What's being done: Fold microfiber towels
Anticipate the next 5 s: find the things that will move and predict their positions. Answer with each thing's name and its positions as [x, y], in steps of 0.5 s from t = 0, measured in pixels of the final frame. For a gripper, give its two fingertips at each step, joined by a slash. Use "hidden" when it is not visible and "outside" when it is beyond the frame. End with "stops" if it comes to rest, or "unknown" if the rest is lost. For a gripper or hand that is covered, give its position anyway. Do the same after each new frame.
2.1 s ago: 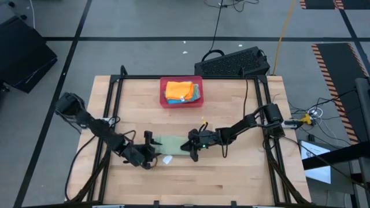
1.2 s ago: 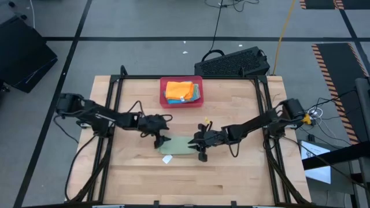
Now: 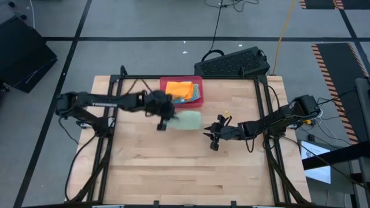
light green microfiber towel: [184, 120] [187, 96] [187, 91] [184, 88] [183, 89] [182, 91] stops
robot's left gripper: [178, 118]/[178, 119] [182, 93]/[182, 94] [181, 87]/[181, 88] [177, 81]/[178, 86] [176, 74]/[177, 80] [179, 82]/[179, 84] [178, 85]/[178, 85] [173, 85]/[173, 85] [174, 87]/[174, 87] [172, 84]/[172, 84] [172, 78]/[172, 78]
robot's right gripper: [203, 133]/[204, 129] [203, 133]/[204, 130] [203, 133]/[204, 130] [200, 125]/[201, 121] [192, 85]/[192, 85] [178, 91]/[178, 91] [180, 86]/[180, 86] [180, 86]/[180, 86] [182, 88]/[182, 88] [182, 87]/[182, 87] [182, 83]/[182, 83]

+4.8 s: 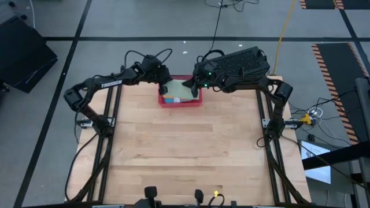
robot's left gripper: [172, 80]/[172, 80] [171, 78]/[171, 78] [165, 93]/[165, 93] [162, 109]/[162, 109] [160, 117]/[160, 117] [157, 120]/[157, 120] [154, 120]/[154, 121] [154, 121]/[154, 121] [150, 121]/[150, 121] [145, 122]/[145, 122] [144, 120]/[144, 120]
robot's right gripper: [182, 84]/[182, 84] [184, 87]/[184, 87] [198, 97]/[198, 97] [209, 112]/[209, 112] [217, 117]/[217, 117] [223, 119]/[223, 119] [228, 120]/[228, 120] [231, 123]/[231, 123] stops

